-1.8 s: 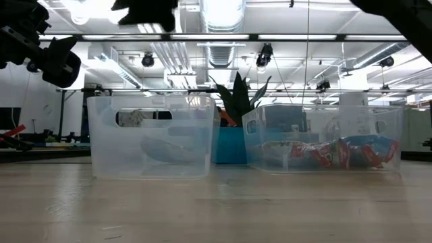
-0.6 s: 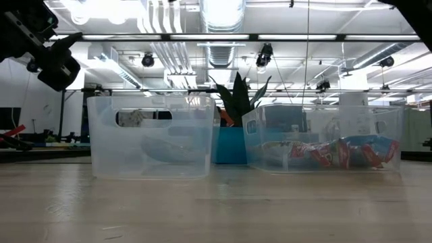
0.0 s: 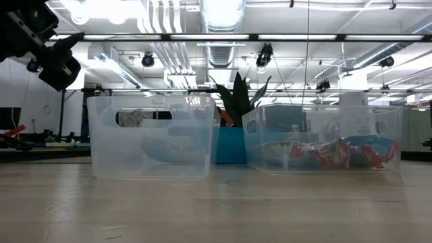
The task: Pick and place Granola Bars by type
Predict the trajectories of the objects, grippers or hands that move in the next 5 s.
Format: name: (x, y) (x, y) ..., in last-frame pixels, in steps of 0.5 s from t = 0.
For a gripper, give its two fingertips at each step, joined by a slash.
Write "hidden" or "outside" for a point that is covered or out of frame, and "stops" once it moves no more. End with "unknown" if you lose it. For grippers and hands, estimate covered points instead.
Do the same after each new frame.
blue granola bar with red ends: hidden hidden hidden hidden hidden hidden hidden hidden (24, 98) (134, 12) hidden
robot's left gripper: (82, 37)/(57, 3) (94, 29)/outside (98, 11)/outside (63, 45)/(28, 19) outside outside outside outside (28, 96)/(27, 96) outside outside

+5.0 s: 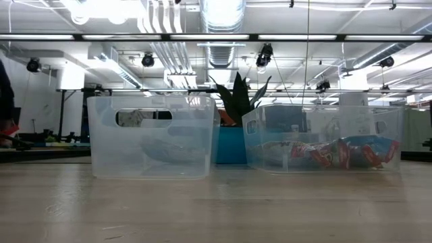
blue granola bar with red ends: hidden hidden hidden hidden hidden (225, 3) (248, 8) (259, 31) (260, 70) (260, 108) (272, 134)
robot's right gripper: outside outside outside outside outside outside outside (247, 25)/(249, 27) (254, 80)/(256, 81) (246, 97)/(247, 98) (251, 117)/(252, 118)

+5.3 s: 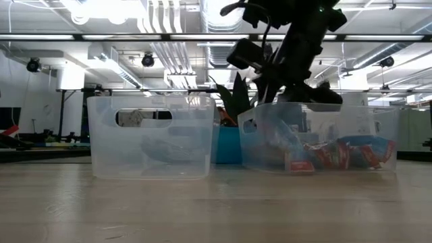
robot's left gripper: outside outside outside (172, 4)/outside (171, 5)/outside (171, 7)/outside (166, 58)/(172, 54) (167, 85)/(172, 82) (170, 111)/(173, 111) (175, 117)/(171, 121) (168, 128)/(160, 132)
robot's right gripper: (259, 126)/(263, 128) (235, 79)/(250, 91) (242, 20)/(250, 35) outside/(274, 11) (320, 4)/(310, 22) (333, 26)/(325, 41) (336, 45)/(330, 58) (344, 50)/(337, 62) (342, 57)/(335, 68) stops

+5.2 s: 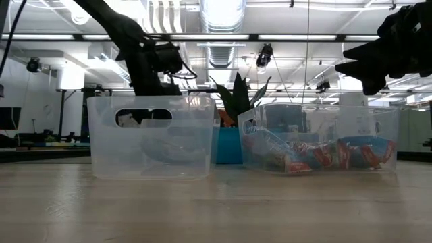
blue granola bar with brown ends: (171, 151) (171, 151) (171, 151) (172, 144) (174, 133) (185, 112) (197, 97) (217, 111) (234, 124) hidden hidden
robot's left gripper: (167, 133)/(158, 137) (173, 148)/(163, 152) (173, 153)/(166, 155) (170, 152)/(170, 152) (174, 137)/(174, 137) (183, 103)/(183, 103) (201, 93)/(201, 93) (219, 112)/(219, 112) (235, 121)/(235, 121) (245, 136)/(245, 136) (247, 137)/(246, 138)

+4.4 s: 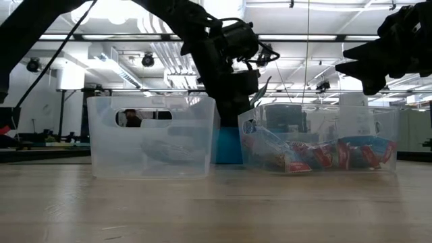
robot's left gripper: (243, 134)/(243, 134) (247, 138)/(246, 138) (248, 129)/(244, 132) (227, 103)/(225, 106) (182, 82)/(180, 83) (121, 39)/(110, 34) outside outside outside outside outside

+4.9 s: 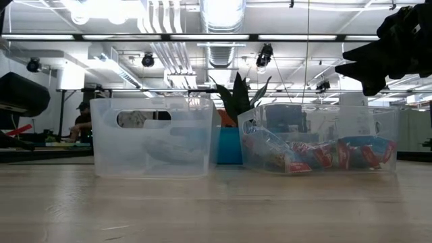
blue granola bar with brown ends: hidden hidden (51, 15) (159, 9) (214, 35) (225, 90) (232, 121) hidden hidden hidden hidden
robot's left gripper: outside outside (41, 15)/(38, 13) (166, 11)/(166, 10) (217, 37)/(218, 37) (232, 92)/(233, 91) (229, 124)/(230, 124) (233, 139)/(234, 139) (229, 139)/(237, 136) (223, 128)/(238, 124) (248, 81)/(260, 77)

